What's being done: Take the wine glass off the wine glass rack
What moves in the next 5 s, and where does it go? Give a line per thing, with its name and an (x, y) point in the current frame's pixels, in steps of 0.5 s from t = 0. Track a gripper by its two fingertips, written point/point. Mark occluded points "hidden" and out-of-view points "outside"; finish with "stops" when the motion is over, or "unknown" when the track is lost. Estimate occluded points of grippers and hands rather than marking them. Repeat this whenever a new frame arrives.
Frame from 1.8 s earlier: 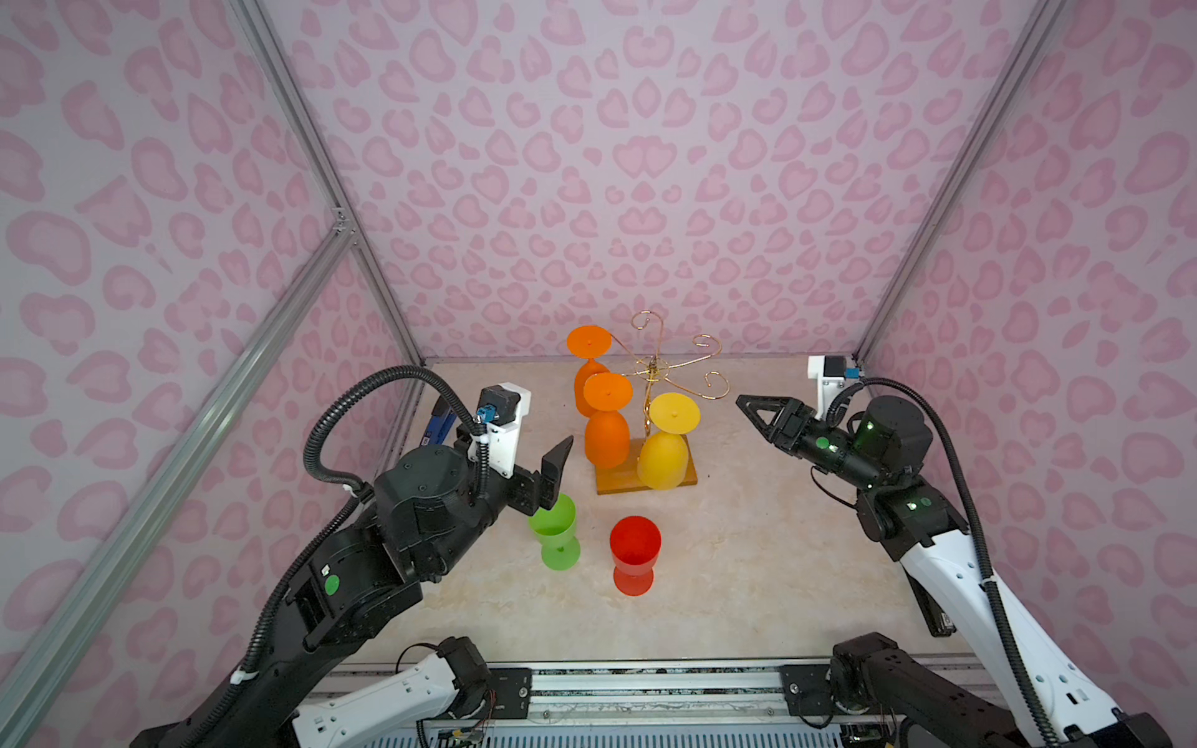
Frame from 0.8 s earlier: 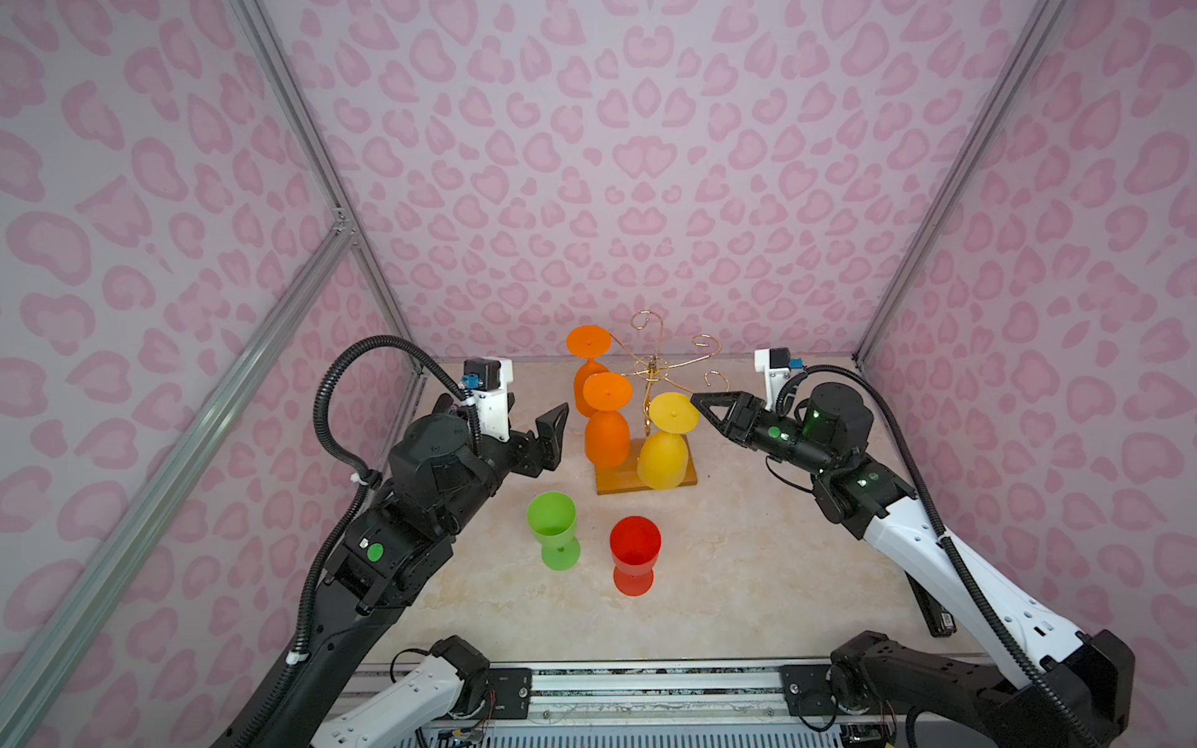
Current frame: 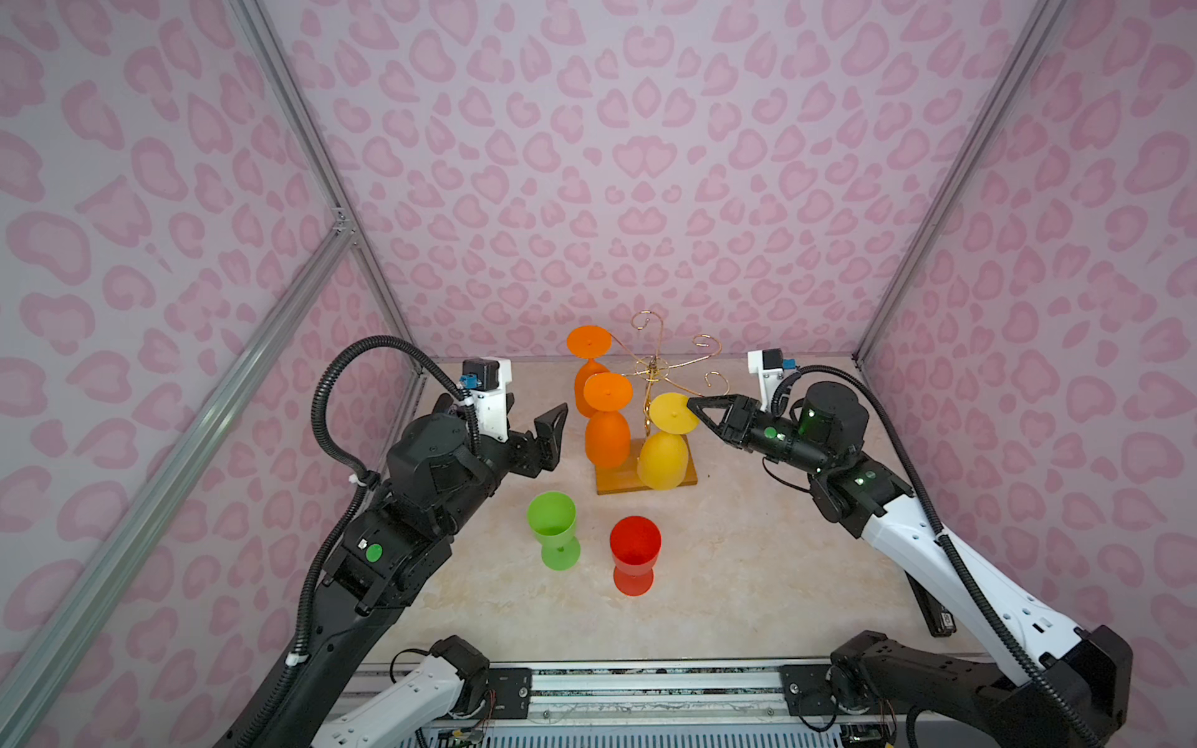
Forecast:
yellow wine glass: (668, 443) (670, 432) (670, 434) (668, 431) (666, 428) (655, 426) (658, 419) (672, 416) (710, 411) (767, 392) (782, 335)
robot's left gripper: (514, 396)/(565, 406) (513, 396)/(564, 406) (512, 397)/(562, 407) (511, 398)/(561, 408) (510, 399)/(560, 408) (507, 401)/(558, 410) (507, 401)/(558, 410) (507, 405)/(557, 415) (506, 405)/(556, 415) (520, 403)/(568, 414) (614, 381)/(642, 414)
robot's right gripper: (689, 403)/(693, 406) (690, 403)/(690, 403) (693, 401)/(693, 401) (700, 395)/(700, 395) (693, 397)/(693, 397) (681, 393)/(681, 393) (681, 383)/(681, 383) (696, 381)/(696, 381) (735, 379)/(735, 379) (821, 370)/(821, 370) (873, 327)/(872, 327)

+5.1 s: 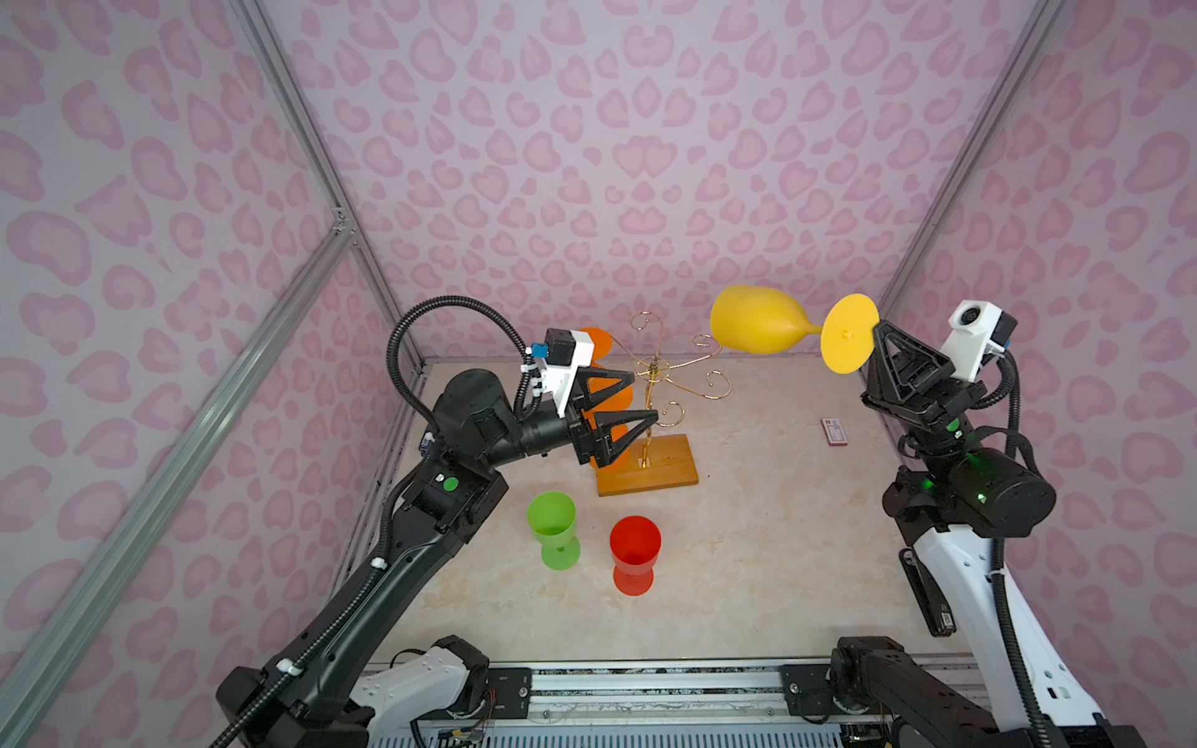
yellow wine glass: (785, 324) (763, 338) (745, 347) (725, 351) (707, 358) (726, 425) (739, 485) (720, 515) (700, 520) stops
robot's left gripper: (634, 378)/(656, 415) (677, 357)/(682, 400) (682, 342)/(682, 388) (683, 358)/(682, 371) (672, 380)/(672, 383) (697, 445)/(697, 448) (714, 508)/(714, 511) (721, 530)/(721, 532) (707, 535)/(708, 538) (701, 534)/(702, 538) (701, 511)/(709, 543)
robot's right gripper: (875, 326)/(875, 326) (865, 341)/(864, 341) (836, 349)/(836, 349) (824, 346)/(824, 346) (835, 347)/(814, 344) (863, 359)/(879, 368) (896, 413)/(915, 432) (896, 424)/(913, 444) (891, 426)/(906, 445) stops

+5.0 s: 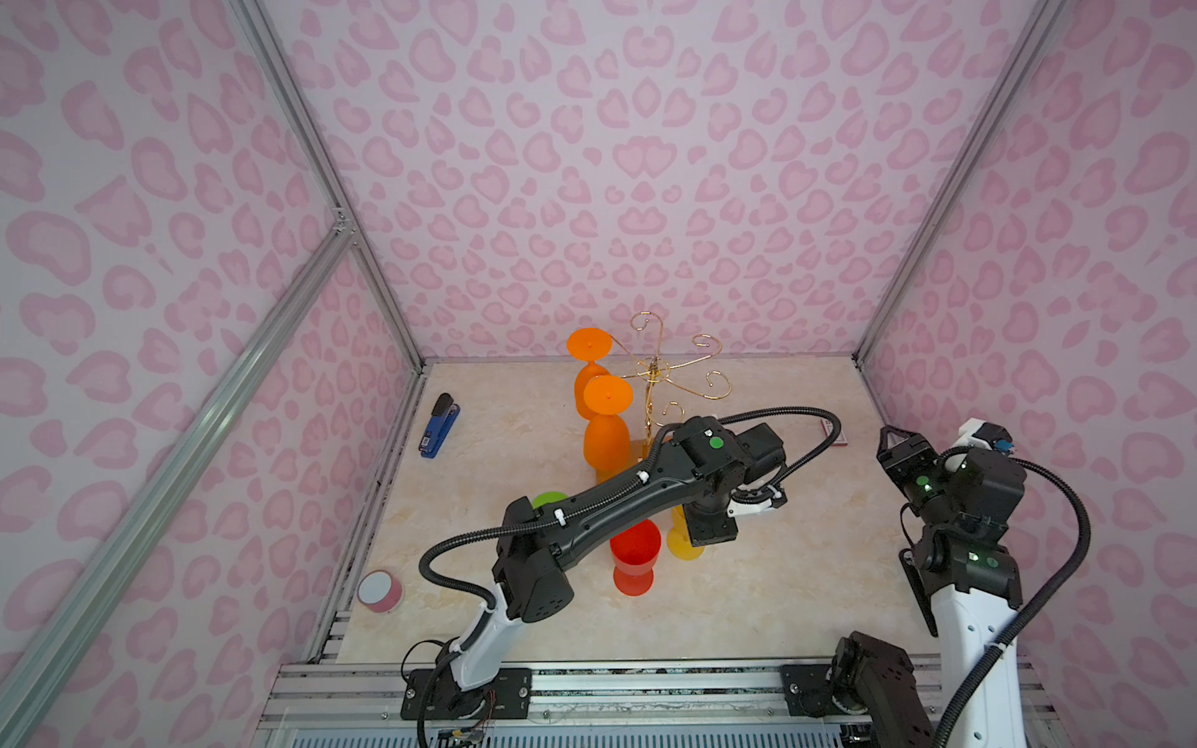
robot's left gripper: (701, 511)/(709, 543) (673, 443)/(695, 478) (546, 407)/(573, 406) (561, 411)/(572, 398) (572, 407)/(576, 392) (583, 408)/(587, 394) (592, 405)/(596, 393) (595, 405)/(597, 398) (596, 403)/(597, 400) (594, 400)/(594, 399) (583, 393)/(583, 392)

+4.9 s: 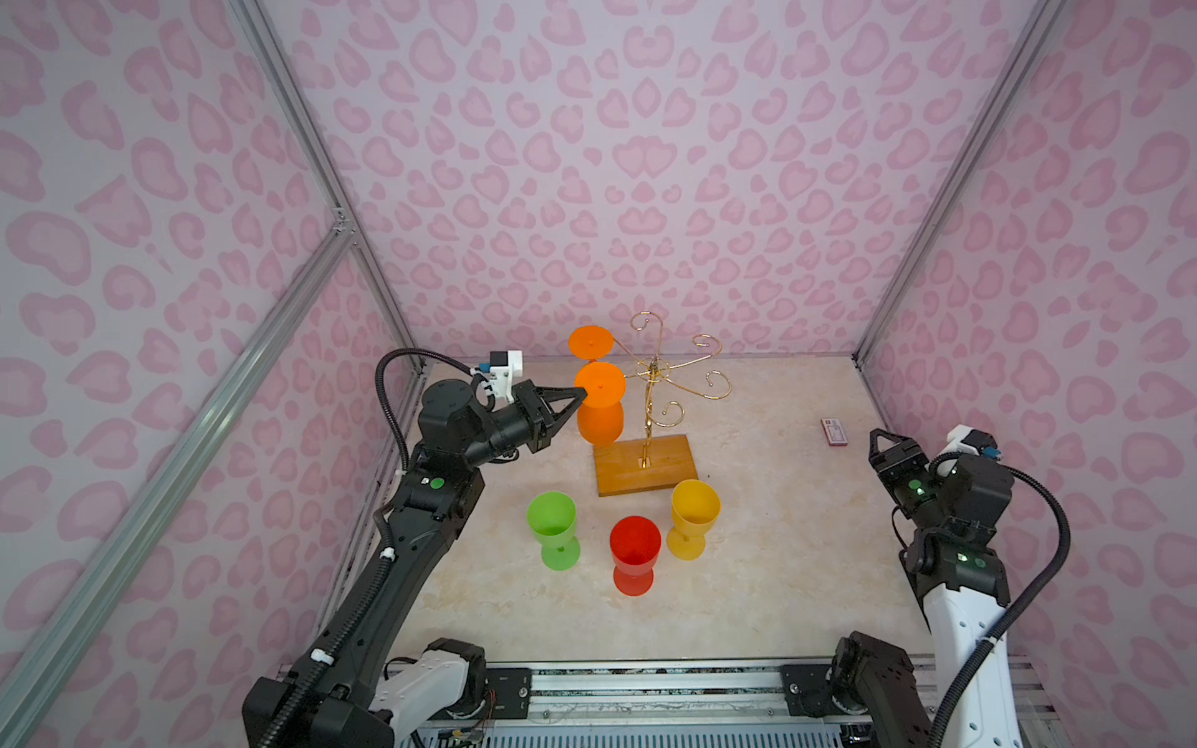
orange wine glass: (600, 402) (599, 399) (597, 395) (617, 399) (622, 411) (611, 436) (607, 413) (655, 355) (693, 345) (712, 342) (722, 343)
robot's left gripper: (585, 394)/(585, 392) (579, 389)/(579, 388) (583, 382)/(583, 380) (601, 383)/(601, 382) (609, 398)/(609, 397) (592, 430)/(592, 428) (575, 415)/(575, 415) (627, 364)/(626, 364) (650, 354)/(648, 354) (660, 351)/(658, 350) (655, 345)/(653, 345)
robot's right gripper: (875, 431)/(887, 450) (874, 431)/(886, 450) (874, 431)/(885, 450) (873, 431)/(885, 451) (873, 433)/(884, 452) (870, 433)/(881, 452) (866, 402)/(873, 415) (802, 369)/(797, 362) (781, 359)/(765, 348) (771, 364)/(751, 349) (767, 361)/(762, 356)

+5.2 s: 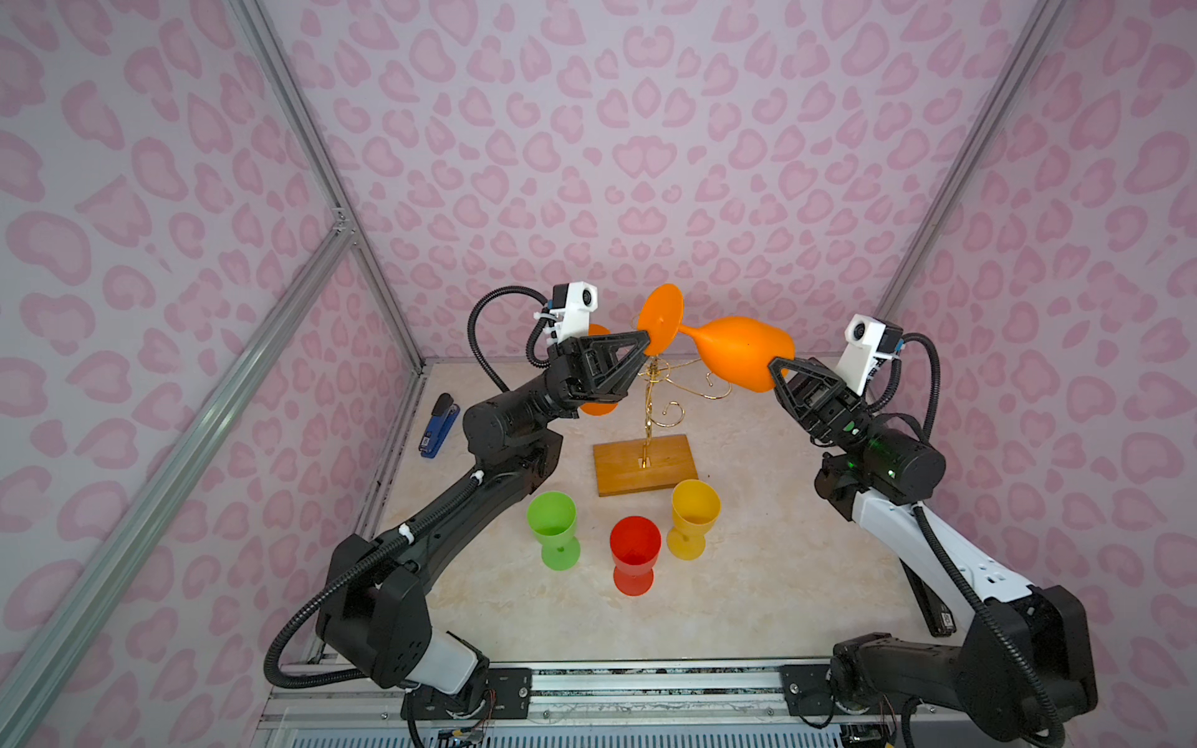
orange wine glass: (726, 344) (764, 330) (857, 321) (802, 457) (755, 483) (749, 487) stops
robot's left gripper: (658, 344)/(651, 342) (669, 354)/(645, 352) (643, 371)/(633, 396) (580, 383)/(604, 408) (574, 394)/(600, 417) (573, 397)/(600, 421) (570, 393)/(598, 413) (535, 366)/(551, 355) (561, 356)/(567, 338) (576, 357)/(580, 343) (578, 354)/(581, 346)
robot's right gripper: (770, 361)/(768, 360) (791, 350)/(791, 350) (868, 327)/(868, 327) (786, 456)/(786, 456) (741, 483)/(741, 483) (726, 487)/(734, 485) (734, 462)/(751, 458) (809, 439)/(829, 441) stops

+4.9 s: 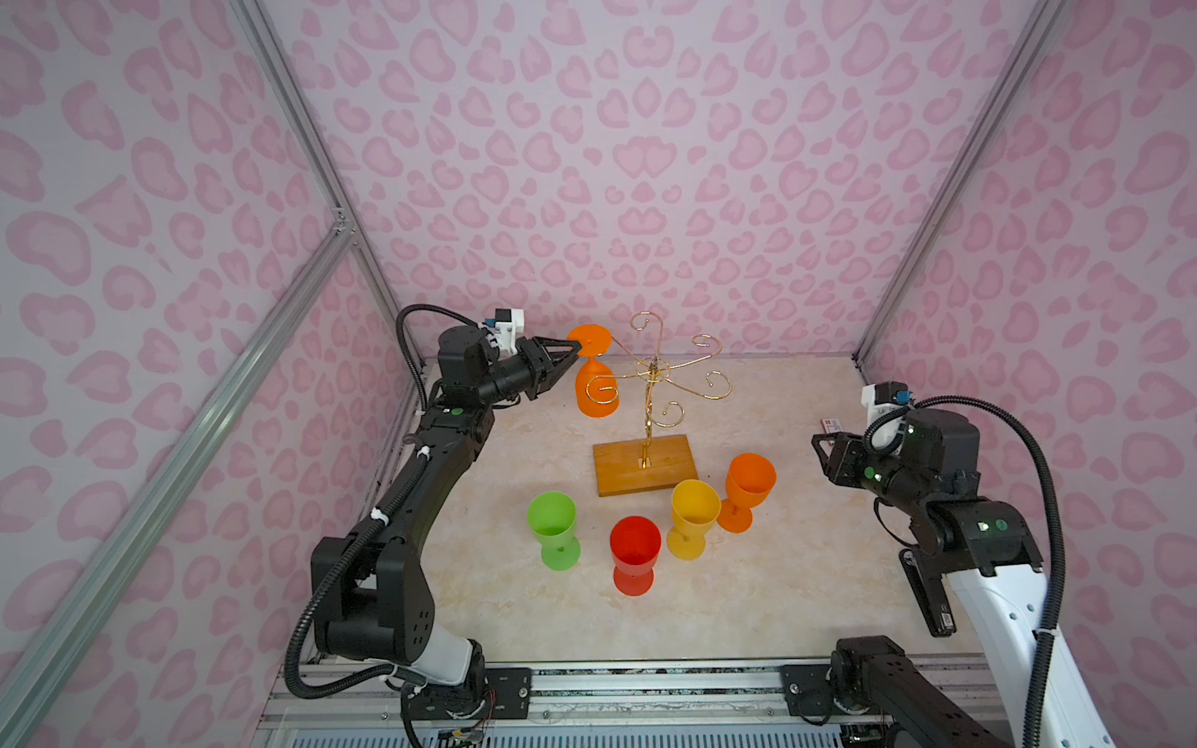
orange wine glass: (593, 372) (593, 372) (592, 361) (590, 356) (596, 352) (598, 351) (573, 364) (549, 377) (583, 366) (646, 343) (701, 335)
robot's left gripper: (578, 354)/(581, 345) (579, 350)/(581, 344) (580, 346)/(581, 344) (575, 343)/(575, 341) (575, 334)/(575, 333) (593, 331)/(593, 329) (592, 355)/(593, 354) (553, 368)/(553, 367) (501, 346)/(501, 346) (595, 344)/(594, 344) (645, 349)/(643, 349)
robot's right gripper: (814, 438)/(832, 441) (810, 441)/(828, 445) (809, 442)/(827, 445) (807, 439)/(825, 443) (808, 439)/(825, 443) (811, 441)/(828, 445) (811, 443)/(829, 448) (812, 443)/(829, 448) (817, 420)/(831, 421) (794, 355)/(795, 346) (782, 354)/(772, 339)

